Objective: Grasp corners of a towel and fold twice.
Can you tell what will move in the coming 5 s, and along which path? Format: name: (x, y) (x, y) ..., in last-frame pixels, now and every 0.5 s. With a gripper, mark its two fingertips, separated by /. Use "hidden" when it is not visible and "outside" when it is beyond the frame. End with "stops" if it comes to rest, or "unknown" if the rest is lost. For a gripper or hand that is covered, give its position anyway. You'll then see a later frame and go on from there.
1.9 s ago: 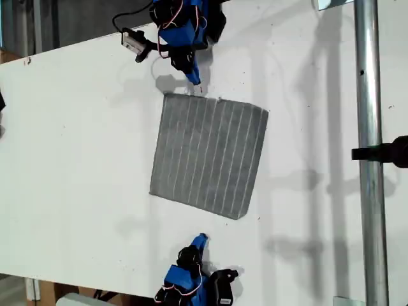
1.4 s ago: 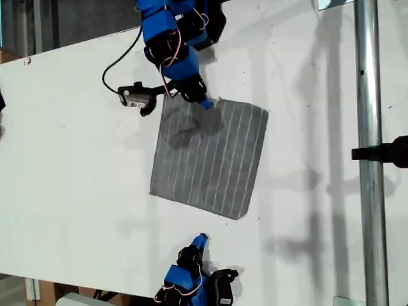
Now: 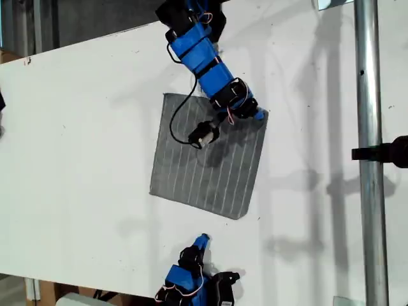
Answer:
gray striped towel: (208, 155) (208, 155) (208, 154) (208, 154) (208, 154) (208, 154) (208, 155) (205, 155) (199, 156) (194, 157) (193, 156)
robot's left gripper: (206, 233)/(206, 233) (206, 232)/(206, 233) (203, 235)/(203, 236) (225, 219)/(225, 219) (242, 211)/(222, 217) (233, 207)/(219, 214) (234, 211)/(222, 219) (237, 209)/(236, 209) (247, 213)/(247, 213) (182, 200)/(182, 200) (176, 198)/(176, 199)
robot's right gripper: (246, 105)/(233, 92) (248, 114)/(243, 108) (246, 114)/(246, 114) (246, 115)/(245, 115) (246, 115)/(245, 114) (247, 114)/(246, 114) (248, 114)/(247, 113) (248, 112)/(248, 112) (255, 109)/(255, 108) (185, 105)/(184, 104) (177, 99)/(177, 99)

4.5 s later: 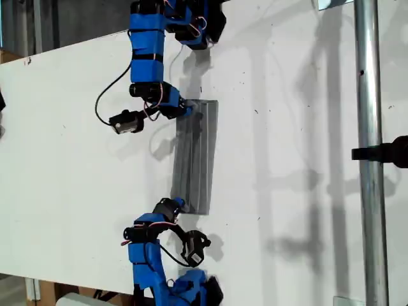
gray striped towel: (194, 157) (194, 156) (193, 154) (199, 152) (201, 154) (201, 154) (201, 154) (200, 149) (206, 119) (198, 141) (196, 149)
robot's left gripper: (185, 200)/(184, 201) (175, 198)/(175, 199) (200, 204)/(199, 204) (202, 220)/(193, 230) (209, 239)/(204, 244) (213, 239)/(211, 242) stops
robot's right gripper: (188, 105)/(188, 104) (175, 100)/(175, 100) (203, 93)/(202, 93) (203, 76)/(193, 63) (200, 69)/(196, 55) (198, 89)/(199, 67) (198, 98)/(199, 81) (196, 103)/(196, 102) (204, 75)/(204, 74) (188, 124)/(187, 123) (186, 151)/(186, 149)

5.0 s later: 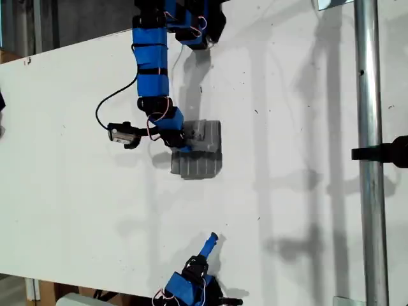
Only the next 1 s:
robot's right gripper: (186, 151)/(186, 149) (183, 162)/(182, 149) (184, 106)/(184, 103)

